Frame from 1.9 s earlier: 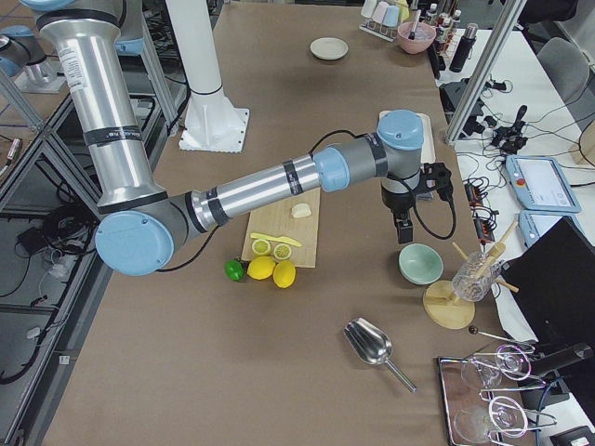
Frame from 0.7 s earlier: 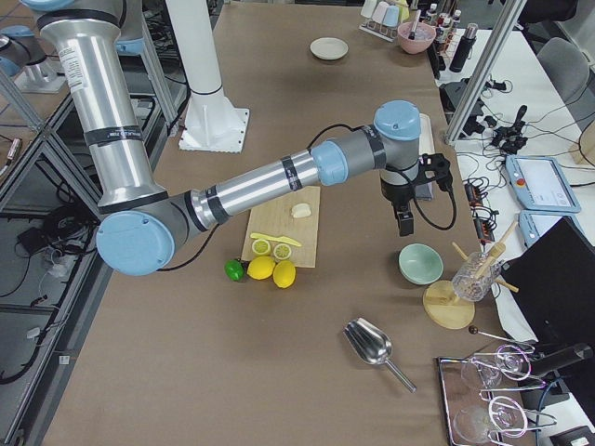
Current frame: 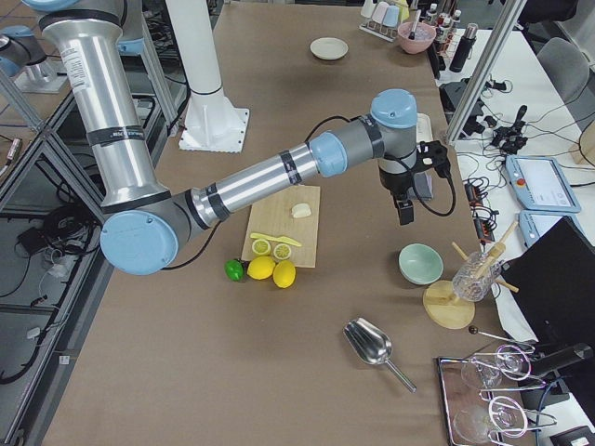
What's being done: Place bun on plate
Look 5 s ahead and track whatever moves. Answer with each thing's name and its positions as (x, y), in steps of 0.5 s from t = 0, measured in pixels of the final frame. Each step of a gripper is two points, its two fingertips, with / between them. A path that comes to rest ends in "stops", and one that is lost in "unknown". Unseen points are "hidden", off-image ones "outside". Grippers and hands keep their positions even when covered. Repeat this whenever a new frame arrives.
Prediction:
round cream plate: (329, 48) (329, 48) (329, 48) (329, 48) (327, 48) (326, 48) (330, 49) (348, 50) (351, 65) (337, 92) (323, 120)
robot's left gripper: outside/(370, 6) (352, 14)/(349, 21) (339, 33)/(333, 39) (337, 38)/(330, 43) (335, 44)/(328, 48) (332, 47)/(331, 48) (338, 44)/(338, 44) (354, 40)/(353, 40) (359, 58)/(359, 58) (344, 95)/(344, 95) (328, 115)/(327, 115)
robot's right gripper: (395, 197)/(404, 225) (393, 187)/(403, 214) (390, 189)/(400, 216) (390, 188)/(400, 215) (391, 187)/(401, 214) (392, 187)/(402, 215) (393, 186)/(404, 213) (394, 176)/(406, 201) (395, 170)/(408, 194) (399, 172)/(412, 197) (403, 180)/(415, 203)

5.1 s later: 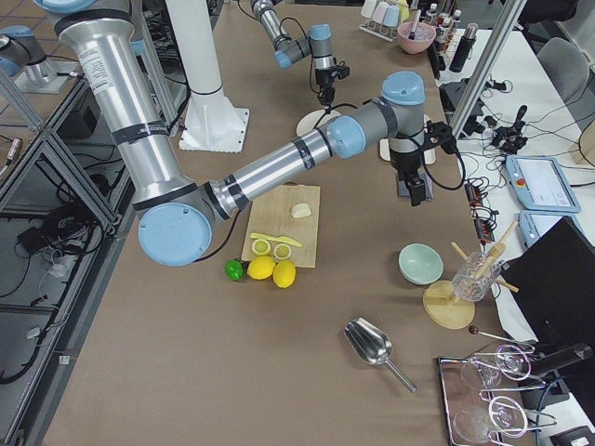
small pale bun: (301, 211) (301, 211) (301, 211) (301, 211) (301, 211) (301, 211) (301, 211) (303, 209) (307, 202) (312, 196) (316, 176)
robot's left gripper: (325, 116)/(325, 117) (325, 114)/(321, 117) (347, 85)/(341, 90) (362, 45)/(359, 48) (367, 23)/(363, 27) (369, 17)/(364, 22) (370, 13)/(363, 18) (368, 7)/(361, 13) (368, 6)/(361, 12) stops
robot's right gripper: (403, 180)/(416, 204) (403, 181)/(415, 204) (400, 180)/(412, 203) (388, 170)/(397, 193) (357, 170)/(367, 191) (322, 184)/(331, 205) (306, 189)/(316, 208) (303, 199)/(312, 217) (301, 203)/(306, 216) (305, 207)/(306, 210) (334, 163)/(336, 166)

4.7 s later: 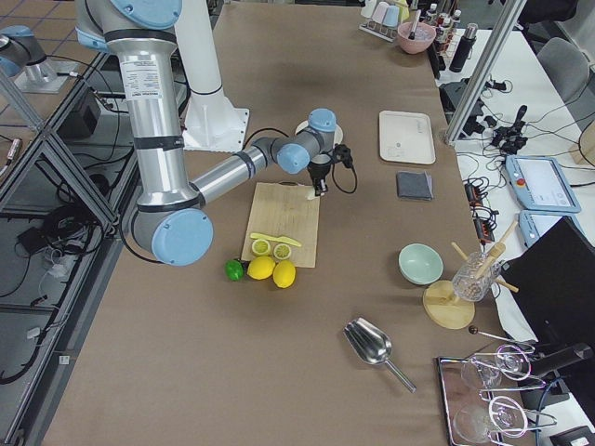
small pale bun: (313, 193) (317, 163) (321, 133) (321, 122) (319, 129) (322, 133) stops
robot's left gripper: (365, 4)/(358, 11) (360, 9)/(353, 14) (358, 12)/(351, 16) (359, 13)/(353, 18) (360, 14)/(354, 19) (360, 14)/(354, 19) (364, 14)/(358, 18) (363, 12)/(359, 17) (363, 2)/(363, 8) outside/(366, 0) outside
robot's right gripper: (315, 193)/(316, 196) (341, 140)/(342, 142) (331, 115)/(332, 117) (327, 119)/(328, 121) (320, 121)/(324, 128) (318, 114)/(326, 129) (326, 113)/(334, 129) (353, 113)/(360, 132) (376, 125)/(384, 145) (384, 164)/(393, 187) (377, 213)/(385, 239)

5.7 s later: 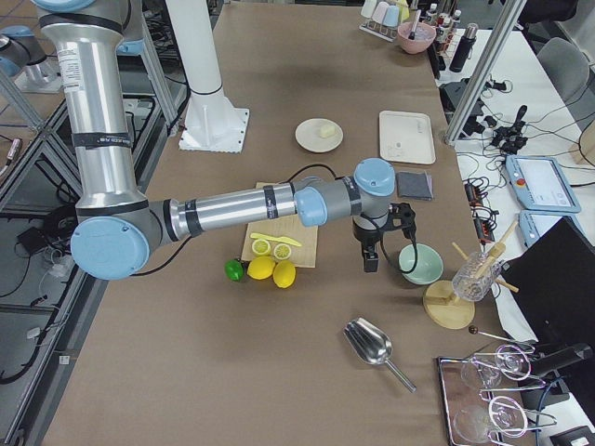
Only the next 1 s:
robot's right gripper: (363, 241)/(368, 269) (374, 241)/(379, 269) (382, 240)/(387, 269)

